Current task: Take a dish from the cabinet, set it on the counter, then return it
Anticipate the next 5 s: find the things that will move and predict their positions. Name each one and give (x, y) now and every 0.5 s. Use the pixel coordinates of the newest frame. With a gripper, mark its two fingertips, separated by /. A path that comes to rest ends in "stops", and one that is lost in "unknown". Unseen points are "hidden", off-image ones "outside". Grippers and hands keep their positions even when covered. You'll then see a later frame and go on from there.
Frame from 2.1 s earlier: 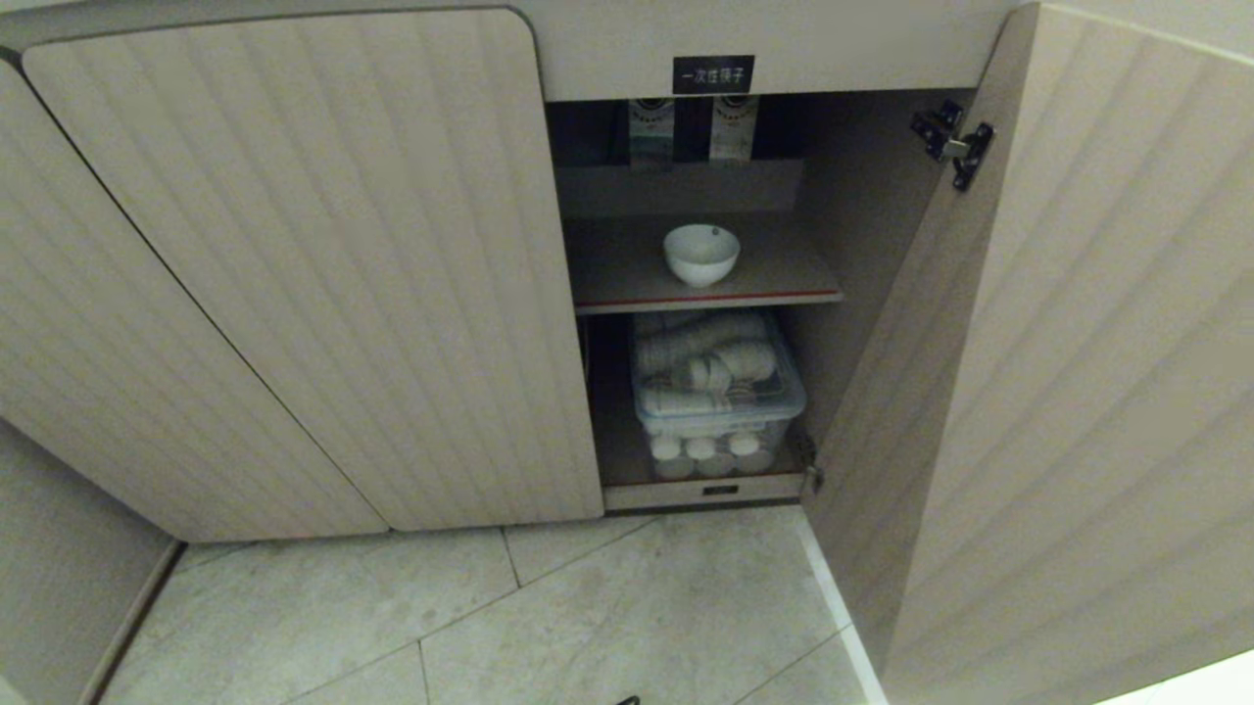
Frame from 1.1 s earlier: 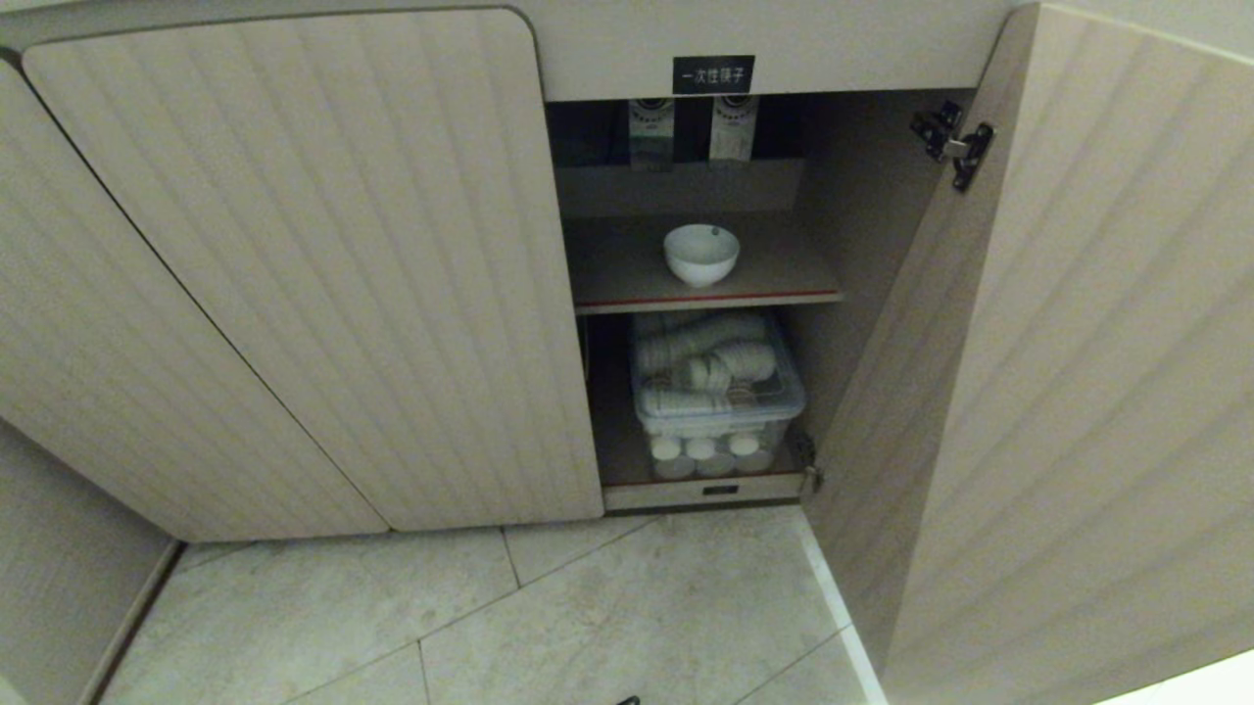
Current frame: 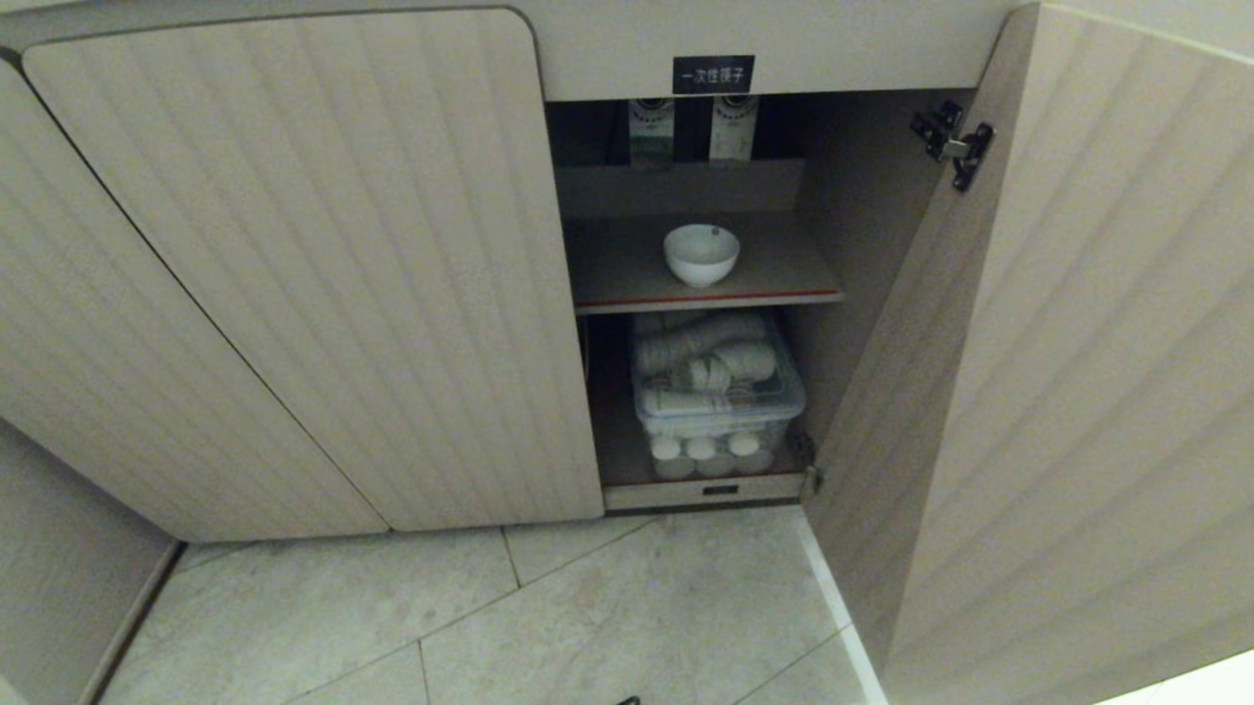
beige ribbed cabinet door: (1113, 376) (1113, 376) (1113, 376) (1111, 376) (1108, 377) (1103, 379) (1098, 380) (1094, 381) (1090, 382) (1085, 382) (1079, 382)
robot's right gripper: outside outside outside outside outside outside outside outside (1235, 530)/(1237, 528) (1203, 494)/(1204, 493) (1177, 487)/(1178, 485)

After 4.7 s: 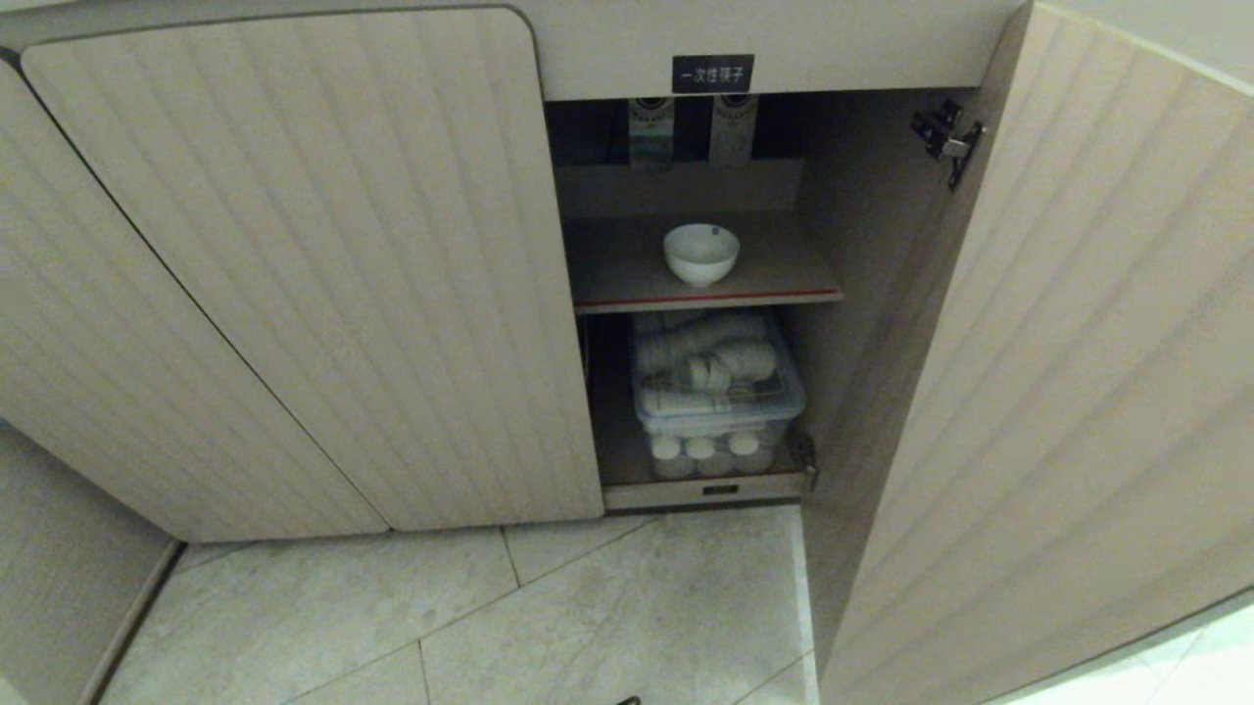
beige ribbed cabinet door: (1082, 382) (1076, 382) (1069, 379) (1061, 377) (1054, 374) (1036, 370) (1017, 365) (991, 360) (958, 355) (907, 345) (843, 321)
robot's right gripper: (1187, 486)/(1189, 485) (1176, 465)/(1176, 463) (1169, 426)/(1169, 424) (1163, 394)/(1163, 392) (1138, 386)/(1138, 384) (1091, 331)/(1091, 330) (1036, 321)/(1036, 319) (995, 307)/(996, 306) (965, 322)/(966, 321) (946, 311)/(948, 310) (901, 268)/(903, 267)

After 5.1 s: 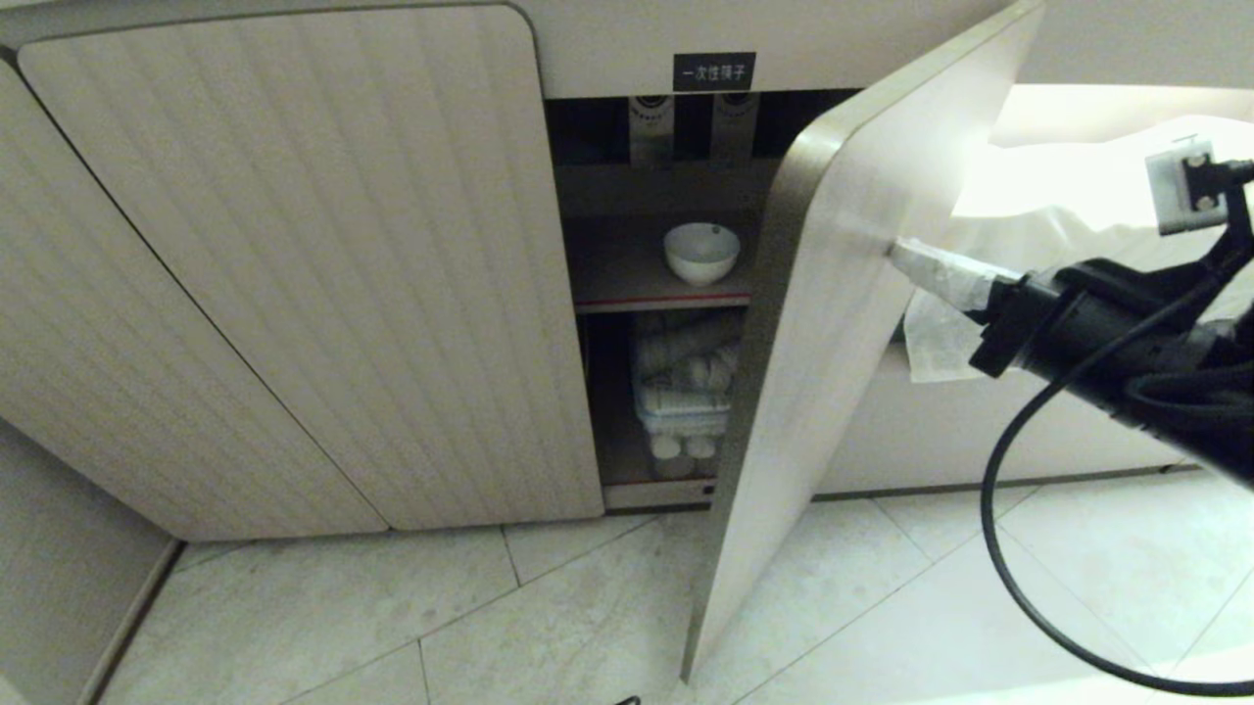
beige ribbed cabinet door: (827, 311) (786, 282) (766, 256) (762, 248) (761, 241) (760, 234) (760, 230) stops
robot's right gripper: (892, 257)/(894, 256) (868, 220)/(871, 220) (857, 207)/(860, 207) (874, 251)/(877, 251) (919, 272)/(922, 272) (986, 294)/(990, 295) (1071, 297)/(1075, 298) (1126, 401)/(1131, 401) (1135, 510)/(1140, 510) (1172, 586)/(1177, 586) (1214, 645)/(1220, 645)

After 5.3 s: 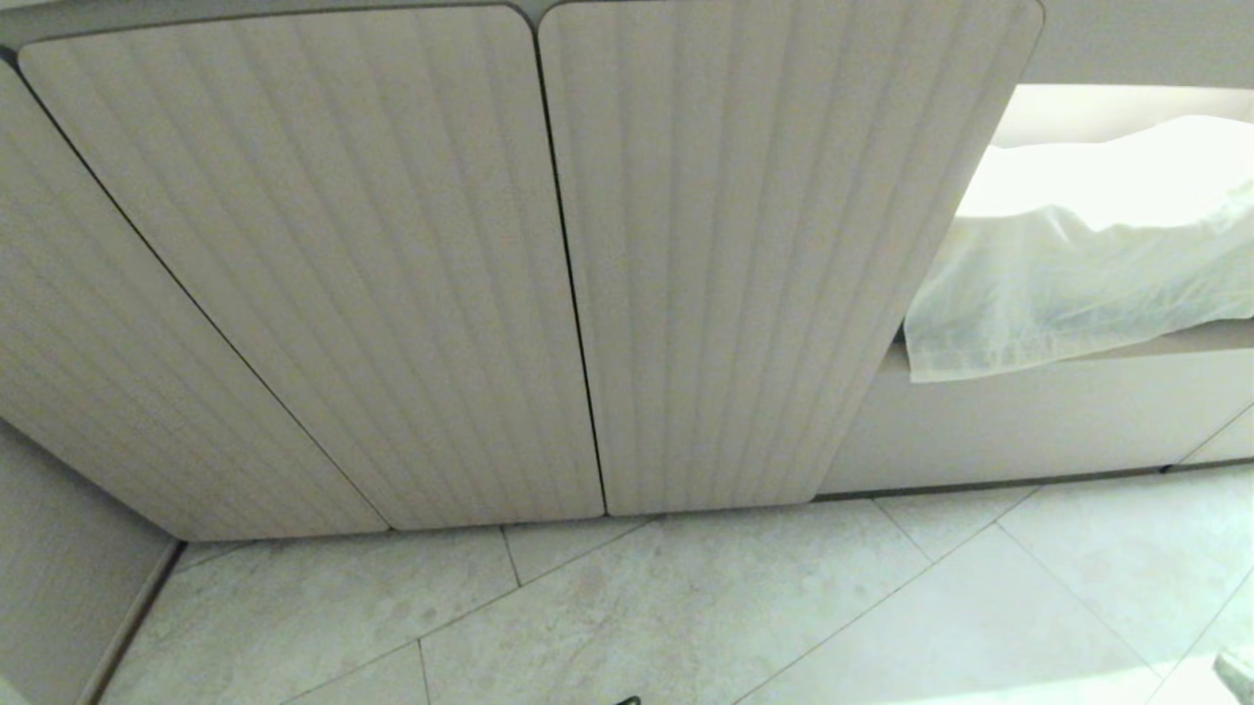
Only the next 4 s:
robot's right gripper: (1229, 670)/(1234, 670) outside outside outside outside outside stops

